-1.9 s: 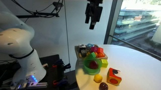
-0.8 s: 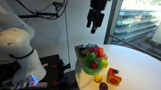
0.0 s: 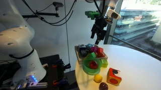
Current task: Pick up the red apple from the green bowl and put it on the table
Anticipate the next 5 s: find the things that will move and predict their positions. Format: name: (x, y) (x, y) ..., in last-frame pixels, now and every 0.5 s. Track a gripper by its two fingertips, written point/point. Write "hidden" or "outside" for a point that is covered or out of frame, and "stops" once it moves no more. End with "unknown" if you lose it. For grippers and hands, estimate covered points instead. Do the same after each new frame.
gripper: (96, 44)/(92, 39) (95, 51)/(91, 46) (95, 58)/(92, 53) (93, 64)/(91, 58) (93, 65)/(91, 59) (93, 65)/(91, 59) (95, 66)/(93, 60) (95, 66)/(93, 60) (96, 67)/(93, 61) (95, 67)/(92, 62) (95, 67)/(93, 62)

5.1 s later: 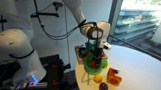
red apple: (95, 64) (97, 63) (99, 61) (104, 61) (108, 60) (112, 60) (112, 62) (111, 64) (111, 65) (110, 67) (110, 68)
gripper: (96, 67)/(93, 61) (97, 65)/(94, 60) (99, 64)/(96, 58) (105, 61)/(103, 56) (111, 61)/(108, 55) (112, 62)/(110, 56) (111, 64)/(109, 58) (113, 64)/(110, 59) (112, 68)/(109, 62) (111, 69)/(109, 64) (112, 69)/(109, 63)

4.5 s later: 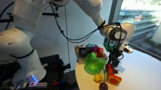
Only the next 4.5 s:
gripper: (111, 69)/(109, 64) (112, 69)/(109, 63) (113, 67)/(110, 61) (110, 62)/(107, 56) (103, 55)/(100, 51) (98, 51)/(93, 47) (93, 48)/(88, 44) (88, 45)/(84, 41) (89, 41)/(84, 38) (89, 40)/(84, 36)

